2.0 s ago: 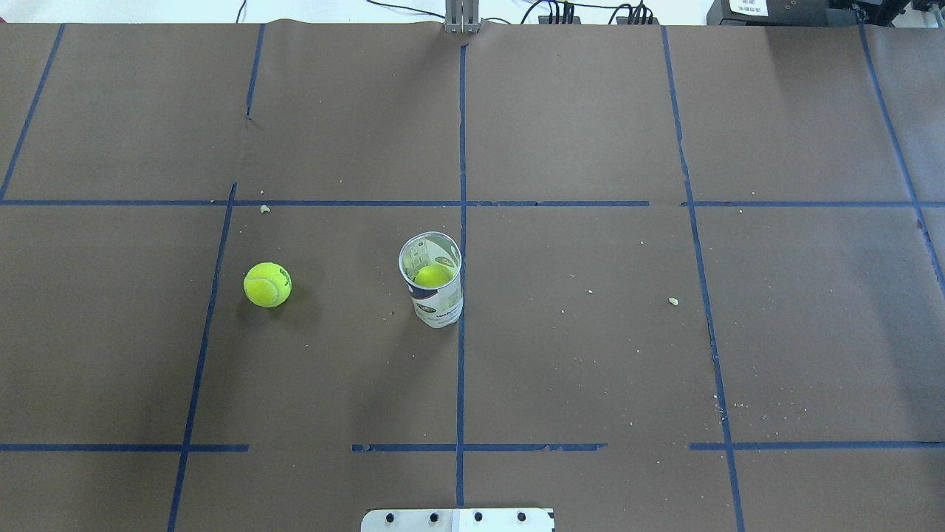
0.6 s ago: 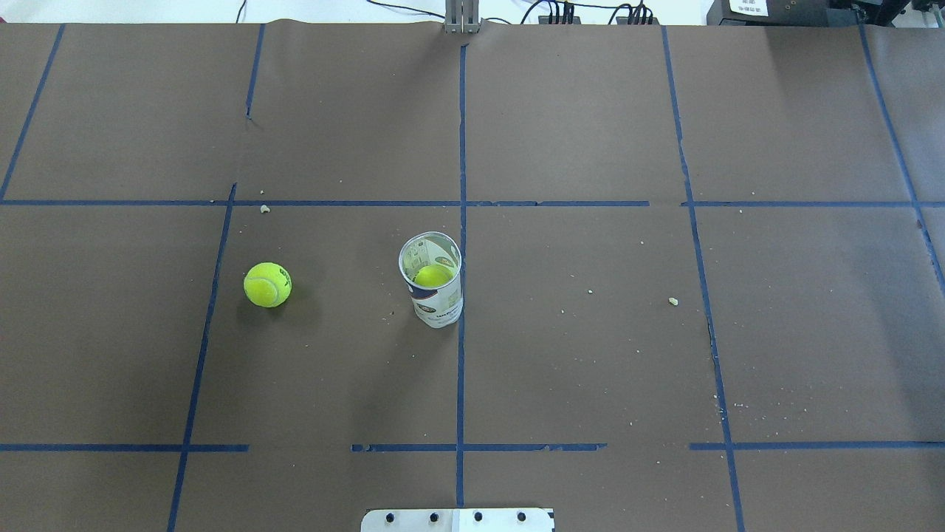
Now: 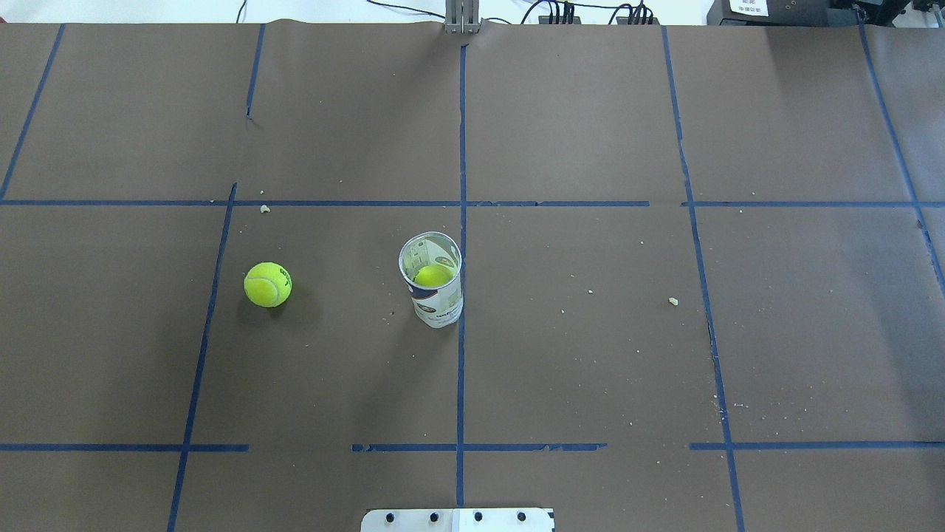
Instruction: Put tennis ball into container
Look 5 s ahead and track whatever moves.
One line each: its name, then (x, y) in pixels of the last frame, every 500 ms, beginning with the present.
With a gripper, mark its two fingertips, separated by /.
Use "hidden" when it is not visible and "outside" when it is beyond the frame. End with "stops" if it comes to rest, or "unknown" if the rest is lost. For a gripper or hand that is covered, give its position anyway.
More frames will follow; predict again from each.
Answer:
yellow tennis ball: (267, 285) (267, 285) (267, 285) (267, 285) (267, 285) (267, 285) (254, 272) (233, 250) (233, 234) (266, 228) (323, 231)
robot's left gripper: outside (118, 177)/(179, 170) (210, 221)/(269, 216) (231, 253)/(287, 250) (240, 270)/(294, 267) (244, 285)/(297, 282) (256, 286)/(294, 284) (240, 269)/(281, 266) (215, 233)/(262, 224) (272, 240)/(322, 223) (360, 239)/(408, 220)

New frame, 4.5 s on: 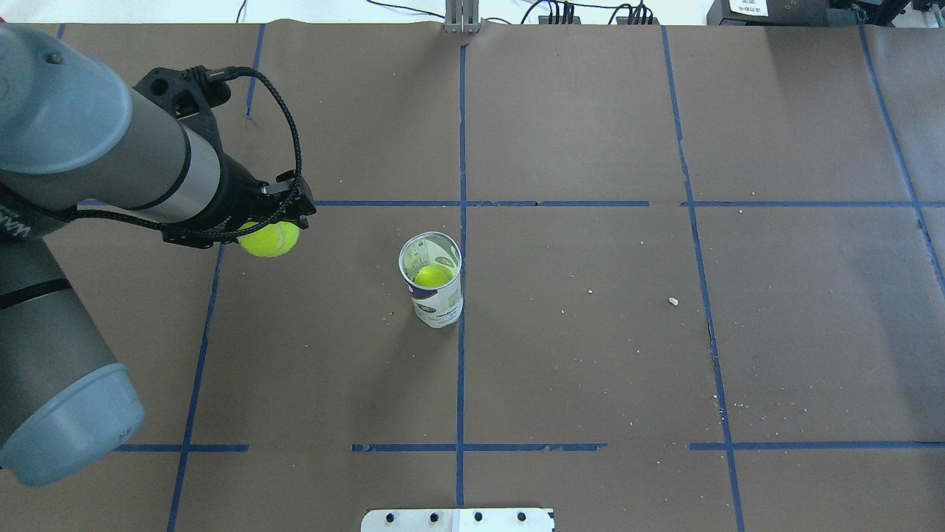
yellow tennis ball: (267, 228) (325, 231) (382, 235) (430, 239) (431, 248) (428, 266) stops
robot's left gripper: (275, 240)/(325, 224) (362, 239)/(410, 219) (402, 241)/(449, 222) (407, 254)/(454, 236) (401, 256)/(460, 234) (380, 258)/(450, 232) (221, 190)/(297, 186) outside/(22, 98) outside outside outside

